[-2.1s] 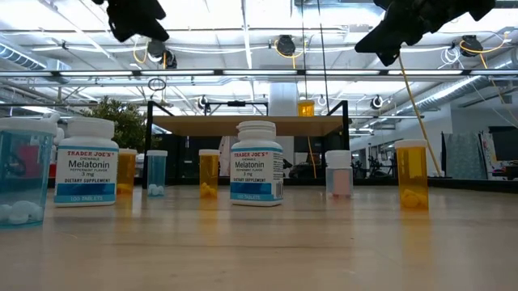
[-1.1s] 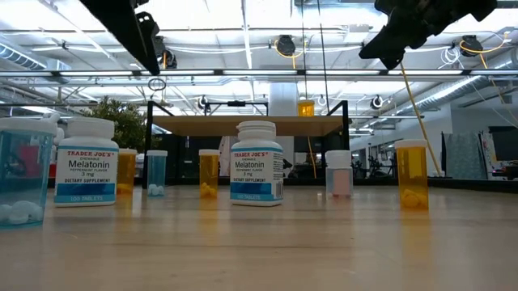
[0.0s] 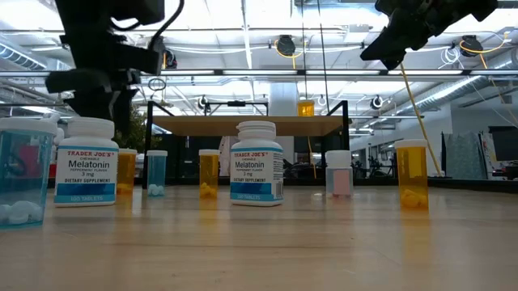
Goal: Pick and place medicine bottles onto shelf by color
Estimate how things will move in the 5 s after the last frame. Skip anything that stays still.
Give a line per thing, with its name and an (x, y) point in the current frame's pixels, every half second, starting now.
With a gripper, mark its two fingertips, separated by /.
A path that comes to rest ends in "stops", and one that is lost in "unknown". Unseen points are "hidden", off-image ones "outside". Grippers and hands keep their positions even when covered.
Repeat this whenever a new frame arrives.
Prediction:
orange pill bottle: (125, 171) (125, 171) (125, 171) (125, 171) (136, 154) (154, 126) (174, 98) (204, 70) (236, 42) (257, 19) (269, 6)
robot's left gripper: (128, 135)/(115, 144) (129, 144)/(115, 149) (122, 156)/(109, 161) (127, 157)/(118, 161) (126, 157)/(117, 161) (147, 134)/(140, 134) (178, 83)/(174, 77) (202, 62)/(199, 56) (235, 35)/(233, 28) (249, 16)/(250, 8) outside
robot's right gripper: (362, 55)/(361, 56) (362, 55)/(361, 56) (363, 56)/(362, 57) (363, 56)/(362, 57) (363, 56)/(362, 57) (362, 54)/(361, 56) (337, 37)/(337, 38) (298, 42)/(297, 48) (280, 41)/(280, 48) (277, 30)/(281, 41) (282, 4)/(288, 16)

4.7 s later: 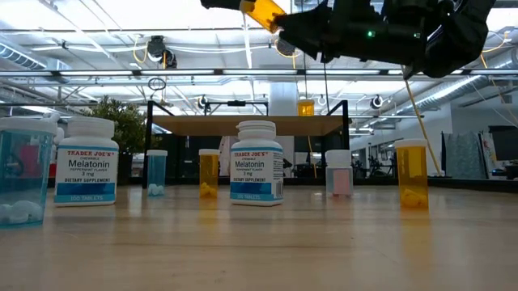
orange pill bottle: (264, 11) (272, 3) hidden hidden hidden hidden hidden hidden hidden hidden hidden
robot's left gripper: (253, 9)/outside outside outside outside outside outside outside outside outside outside outside
robot's right gripper: (278, 21)/(282, 34) (283, 2)/(289, 13) outside outside outside outside outside outside outside outside outside

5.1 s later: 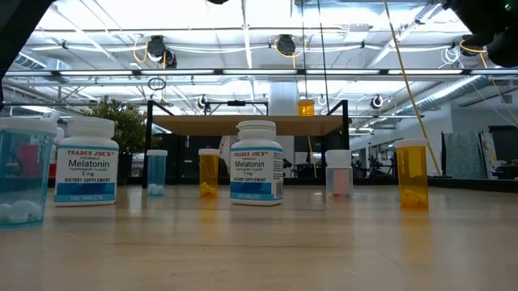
orange pill bottle: hidden hidden hidden hidden hidden hidden hidden hidden (335, 9) (320, 45) (312, 68)
robot's left gripper: outside outside outside outside outside outside outside outside (330, 5)/outside (316, 49)/(323, 40) (309, 73)/(318, 67)
robot's right gripper: outside outside outside outside outside outside outside outside/(342, 11) (350, 25)/(353, 37) (358, 22)/(365, 26) (358, 23)/(366, 25)

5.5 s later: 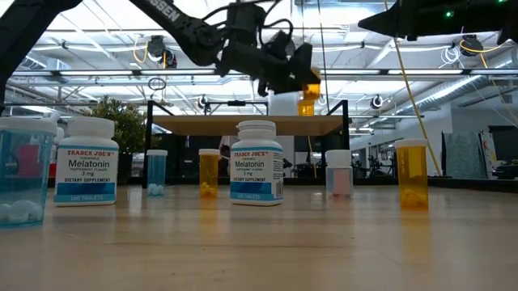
orange pill bottle: (311, 84) (310, 95) (310, 100) stops
robot's left gripper: (308, 86)/(320, 80) (307, 97)/(319, 91) (307, 103)/(319, 97) (307, 106)/(319, 101) (307, 108)/(319, 103) (308, 107)/(320, 103) (307, 108)/(321, 103) (301, 98)/(317, 91) (284, 52)/(298, 41) (246, 15)/(258, 2) outside
robot's right gripper: (358, 23)/(366, 25) (358, 23)/(366, 24) (358, 23)/(366, 24) (359, 22)/(366, 23) (359, 22)/(366, 23) (359, 22)/(366, 23) (359, 22)/(366, 23) (358, 23)/(365, 24) (358, 24)/(365, 26) (358, 30)/(364, 32) (358, 33)/(359, 46)

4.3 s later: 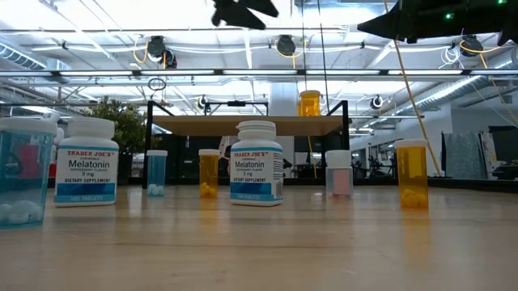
robot's left gripper: (263, 25)/(275, 13) outside (215, 7)/outside outside outside outside outside (197, 1)/outside stops
robot's right gripper: (358, 26)/(365, 28) (357, 33)/(360, 41) (357, 32)/(355, 49) (354, 34)/(349, 56) (351, 46)/(344, 66) (340, 89)/(336, 102) (334, 112)/(331, 122) (345, 121)/(338, 129) (343, 121)/(337, 128) (344, 122)/(338, 130) (344, 126)/(338, 132)

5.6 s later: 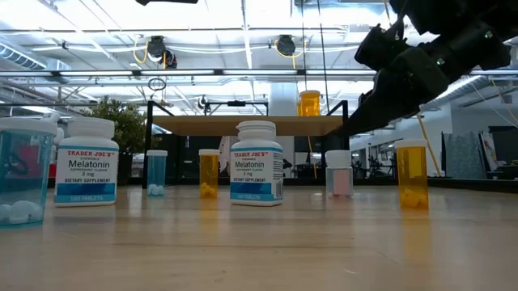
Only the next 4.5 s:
clear bottle with pink label: (339, 174) (339, 174) (339, 174) (339, 174) (339, 174) (338, 174) (334, 161) (331, 114) (334, 81) (337, 48)
robot's right gripper: (341, 131)/(337, 136) (343, 139)/(338, 142) (348, 147)/(342, 150) (350, 148)/(343, 153) (339, 166)/(333, 168) (335, 165)/(332, 166) (331, 156)/(328, 157) (328, 100)/(324, 107) (335, 67)/(330, 77) (337, 30)/(333, 43)

